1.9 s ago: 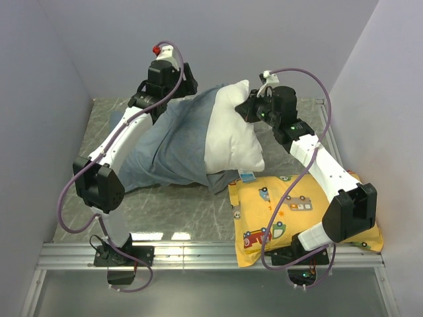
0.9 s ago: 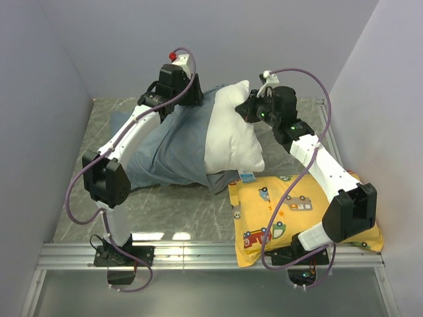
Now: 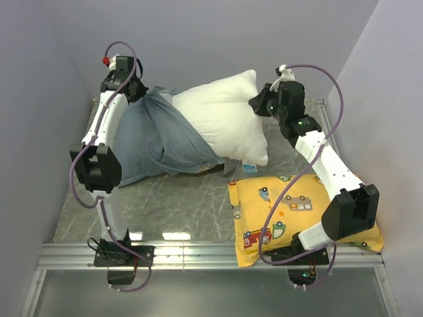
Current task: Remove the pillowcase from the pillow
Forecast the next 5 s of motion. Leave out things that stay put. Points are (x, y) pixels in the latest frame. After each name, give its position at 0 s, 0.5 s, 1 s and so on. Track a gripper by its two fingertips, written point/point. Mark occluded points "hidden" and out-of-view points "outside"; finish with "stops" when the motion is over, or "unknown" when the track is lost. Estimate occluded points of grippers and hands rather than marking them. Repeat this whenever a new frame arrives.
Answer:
white pillow: (194, 127) (201, 135) (202, 135) (202, 135) (197, 124) (193, 129) (193, 129) (203, 122) (203, 125) stops
blue-grey pillowcase: (159, 138) (171, 135) (171, 136) (169, 135) (163, 127) (158, 130) (154, 130) (171, 138) (185, 141) (191, 141) (184, 139)
robot's left gripper: (141, 95)/(141, 95) (162, 95)/(178, 90) (171, 143)/(188, 139) (184, 145)/(184, 145) (141, 134)/(141, 134) (145, 147)/(145, 147) (148, 148)/(148, 148) (146, 117)/(146, 117) (154, 92)/(170, 86) (170, 92)/(190, 87) (201, 127)/(214, 123)
robot's right gripper: (252, 101)/(252, 101) (259, 112)/(268, 115) (242, 112)/(260, 112) (240, 143)/(244, 142) (249, 118)/(249, 118) (215, 146)/(234, 139) (204, 160)/(219, 151) (216, 116)/(216, 116) (221, 110)/(221, 110) (211, 101)/(211, 101) (216, 104)/(216, 104)

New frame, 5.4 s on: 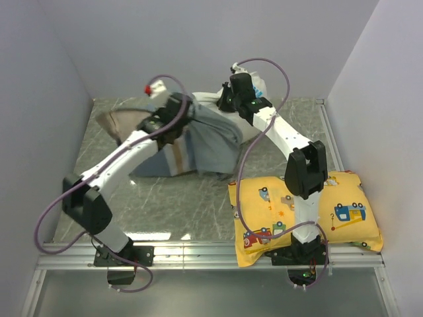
white pillow: (199, 122) (201, 121) (201, 121) (202, 120) (203, 115) (203, 114) (203, 119) (203, 126) (204, 126) (210, 116) (219, 120)
blue-grey pillowcase: (177, 137) (168, 131) (168, 131) (168, 130) (167, 123) (165, 119) (160, 129) (152, 144) (152, 145) (158, 139) (166, 137)
robot's left gripper: (179, 116)/(179, 116) (132, 113)/(132, 113) (139, 114)/(139, 114) (141, 112)/(141, 112) (155, 100)/(174, 93) (177, 137)/(198, 132) (136, 132)/(136, 132) (137, 145)/(137, 145) (142, 143)/(142, 143) (134, 132)/(134, 132) (133, 118)/(136, 115)
robot's right gripper: (219, 105)/(219, 105) (225, 103)/(225, 103) (222, 97)/(241, 96) (211, 135)/(230, 131) (217, 116)/(217, 116) (218, 119)/(218, 119) (231, 113)/(231, 113) (232, 105)/(244, 106) (184, 137)/(201, 127) (213, 126)/(213, 126) (224, 125)/(224, 125)

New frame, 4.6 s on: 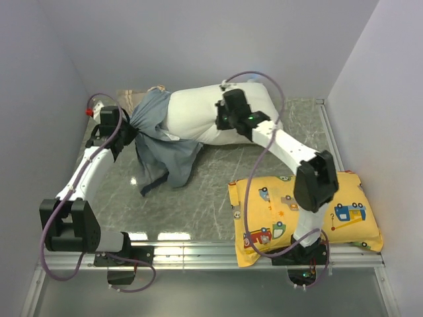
white pillow: (211, 114) (220, 121) (224, 122) (224, 122) (221, 124) (222, 126) (222, 128) (220, 128) (223, 128) (227, 127) (234, 121)
blue-grey pillowcase: (159, 138) (167, 137) (170, 139) (167, 136) (162, 131) (157, 130) (154, 132) (153, 131) (153, 129) (155, 132) (159, 144)
robot's left gripper: (134, 131)/(134, 131) (132, 114)/(137, 109) (158, 124)/(175, 115) (179, 155)/(191, 147) (147, 153)/(147, 153) (138, 158)/(138, 158) (138, 157)/(138, 157) (138, 150)/(148, 142) (157, 148)/(172, 138) (159, 146)/(159, 145) (138, 156)/(138, 156)
robot's right gripper: (219, 122)/(219, 122) (224, 125)/(224, 125) (222, 127)/(222, 127) (221, 127)/(221, 127) (227, 119)/(227, 119) (227, 124)/(235, 124) (179, 134)/(196, 123) (183, 135)/(183, 135) (185, 136)/(185, 136) (192, 134)/(192, 134) (215, 119)/(215, 119)

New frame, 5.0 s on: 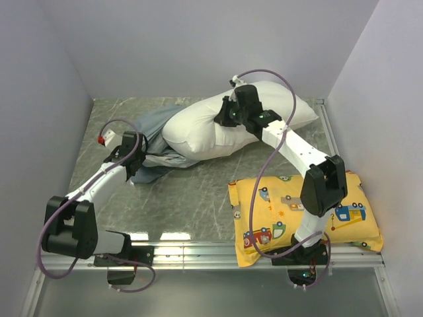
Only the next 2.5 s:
white pillow: (234, 121) (238, 129) (243, 121) (238, 113) (235, 121) (235, 121)
robot's left gripper: (138, 157)/(138, 157) (133, 148)/(133, 148) (129, 147)/(129, 147) (136, 149)/(136, 149) (133, 146)/(140, 136) (129, 133)/(142, 124)
robot's right gripper: (216, 119)/(216, 119) (230, 127)/(230, 127) (245, 112)/(245, 112) (225, 102)/(225, 102) (201, 122)/(208, 124) (225, 108)/(241, 109)

